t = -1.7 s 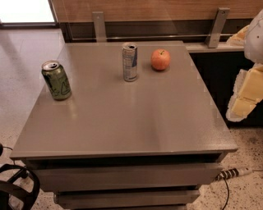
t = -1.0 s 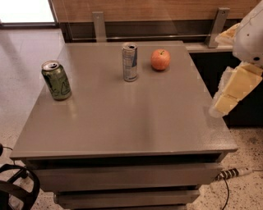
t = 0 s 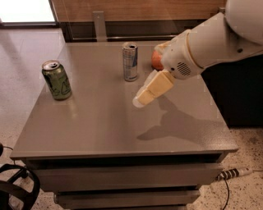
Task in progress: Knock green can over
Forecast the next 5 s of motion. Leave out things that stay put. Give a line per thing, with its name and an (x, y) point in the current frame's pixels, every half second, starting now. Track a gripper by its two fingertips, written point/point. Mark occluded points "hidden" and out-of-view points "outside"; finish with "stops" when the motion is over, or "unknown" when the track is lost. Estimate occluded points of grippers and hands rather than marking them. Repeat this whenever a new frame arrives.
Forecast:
robot gripper: (137, 103)/(155, 48) (126, 103)/(146, 52) (112, 105)/(131, 56) (94, 109)/(113, 60) (83, 106)/(103, 61) (77, 101)/(99, 59) (71, 98)/(93, 57) (62, 99)/(85, 58) (51, 103)/(73, 62) (44, 102)/(62, 68) (44, 96)/(54, 74)

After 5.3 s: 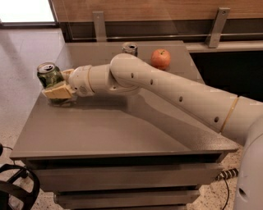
green can: (53, 83) (52, 83) (52, 83) (51, 77) (58, 70) (66, 66) (77, 68) (83, 78) (83, 86) (80, 93) (78, 96)
robot gripper: (44, 92)/(51, 76) (43, 92)/(51, 76) (43, 92)/(51, 76) (45, 89)/(51, 72) (51, 82)/(57, 65) (60, 79)/(66, 62) (71, 81)/(76, 64) (77, 91)/(82, 73) (79, 99)/(83, 80) (78, 105)/(82, 87) (76, 109)/(80, 90)

